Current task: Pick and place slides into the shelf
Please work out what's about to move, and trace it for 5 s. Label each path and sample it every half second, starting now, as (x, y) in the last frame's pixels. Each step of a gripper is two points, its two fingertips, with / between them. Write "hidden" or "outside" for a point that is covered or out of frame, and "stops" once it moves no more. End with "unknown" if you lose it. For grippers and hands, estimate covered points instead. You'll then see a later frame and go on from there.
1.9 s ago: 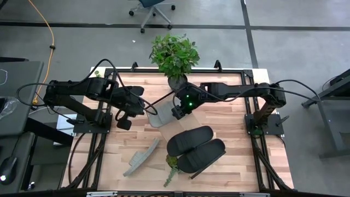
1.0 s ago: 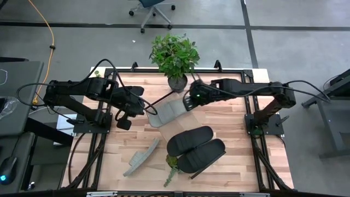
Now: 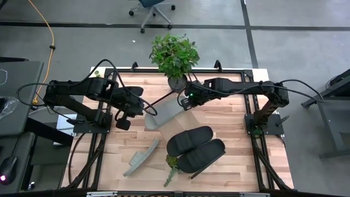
robot's left gripper: (142, 114)/(142, 114) (142, 114)/(142, 114) (146, 123)/(146, 123) (150, 124)/(150, 124) (152, 124)/(152, 124) (152, 120)/(151, 120) (152, 117)/(152, 117) (152, 116)/(152, 116) (148, 115)/(148, 116) (145, 115)/(145, 115) (143, 113)/(143, 113)
robot's right gripper: (190, 102)/(192, 102) (191, 106)/(193, 105) (183, 109)/(185, 108) (183, 111)/(184, 110) (182, 114)/(183, 113) (180, 113)/(181, 112) (178, 110)/(179, 109) (178, 110)/(179, 109) (178, 110)/(179, 109) (185, 111)/(187, 110) (184, 125)/(185, 124)

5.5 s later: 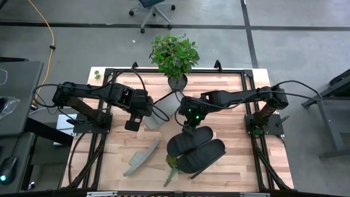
robot's left gripper: (144, 114)/(144, 114) (144, 114)/(144, 114) (146, 121)/(146, 121) (153, 129)/(153, 129) (159, 134)/(159, 134) (160, 136)/(160, 136) (155, 132)/(155, 132) (154, 129)/(154, 129) (155, 127)/(155, 127) stops
robot's right gripper: (184, 131)/(185, 129) (184, 134)/(185, 132) (179, 125)/(180, 124) (175, 115)/(176, 113) (174, 112)/(175, 111) stops

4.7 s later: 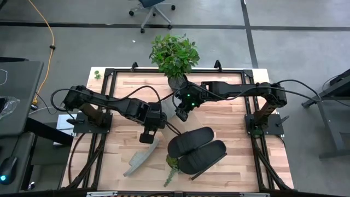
robot's left gripper: (156, 127)/(156, 127) (146, 126)/(146, 126) (126, 136)/(126, 136) (128, 135)/(128, 135) (128, 139)/(128, 139) (132, 136)/(132, 136) (136, 139)/(133, 142) (138, 145)/(133, 150) (139, 150)/(134, 154) (138, 153)/(133, 156) (140, 160)/(136, 161)
robot's right gripper: (176, 111)/(176, 110) (178, 115)/(178, 114) (183, 118)/(184, 116) (184, 115)/(185, 114) (183, 111)/(185, 110) (180, 113)/(181, 113) (180, 114)/(182, 113) (180, 119)/(182, 118) (181, 121)/(182, 120) stops

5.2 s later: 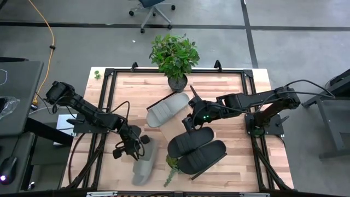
light grey slide sandal: (144, 161) (142, 161) (141, 157) (138, 151) (133, 147) (127, 142) (139, 138) (150, 124) (153, 124) (155, 121) (154, 121)
robot's left gripper: (138, 161)/(137, 161) (136, 161)/(136, 161) (138, 158)/(138, 158) (132, 150)/(132, 150) (128, 143)/(128, 143) (119, 144)/(119, 144) (129, 140)/(129, 140) (141, 127)/(141, 127) (144, 125)/(144, 125) stops
robot's right gripper: (183, 122)/(184, 120) (183, 122)/(185, 121) (186, 123)/(187, 122) (189, 123)/(190, 121) (188, 113)/(189, 111) (188, 113)/(189, 111) (190, 110)/(191, 108) (196, 107)/(197, 105) (195, 102)/(197, 100) (173, 104)/(177, 102) (167, 105)/(172, 104)

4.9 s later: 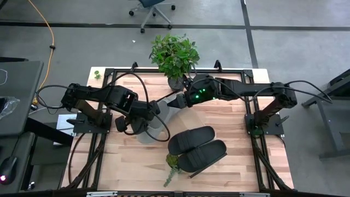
light grey slide sandal: (154, 121) (154, 121) (155, 119) (157, 118) (171, 112) (189, 105) (198, 111) (197, 114) (193, 116) (192, 115) (190, 115)
robot's left gripper: (145, 122)/(145, 122) (145, 122)/(145, 122) (146, 120)/(146, 120) (150, 112)/(146, 115) (149, 95)/(145, 101) (140, 92)/(138, 97) (122, 84)/(122, 87) (120, 83)/(119, 86) (124, 90)/(123, 92) (140, 114)/(139, 116) (143, 121)/(142, 122)
robot's right gripper: (168, 105)/(173, 104) (164, 107)/(169, 106) (165, 107)/(167, 106) (167, 106)/(167, 106) (184, 94)/(185, 94) (206, 94)/(207, 93) (215, 102)/(215, 101) (215, 104)/(215, 104) (214, 108)/(214, 108) (211, 106)/(211, 106) (206, 104)/(207, 104)

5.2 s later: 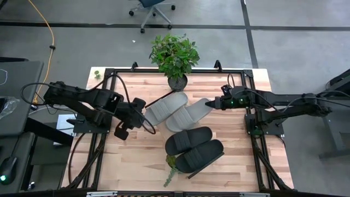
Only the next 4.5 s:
light grey slide sandal: (189, 115) (188, 116) (187, 116) (185, 117) (185, 118) (181, 120) stops
robot's left gripper: (141, 123)/(140, 125) (144, 128)/(143, 129) (143, 128)/(142, 130) (147, 125)/(146, 127) (148, 124)/(147, 124) stops
robot's right gripper: (206, 104)/(206, 104) (204, 105)/(204, 105) (202, 106)/(202, 106) (201, 106)/(201, 106) (201, 106)/(201, 106) (195, 110)/(195, 110) (194, 111)/(195, 111) (194, 111)/(196, 111) (194, 106)/(198, 106) (202, 100)/(206, 100)

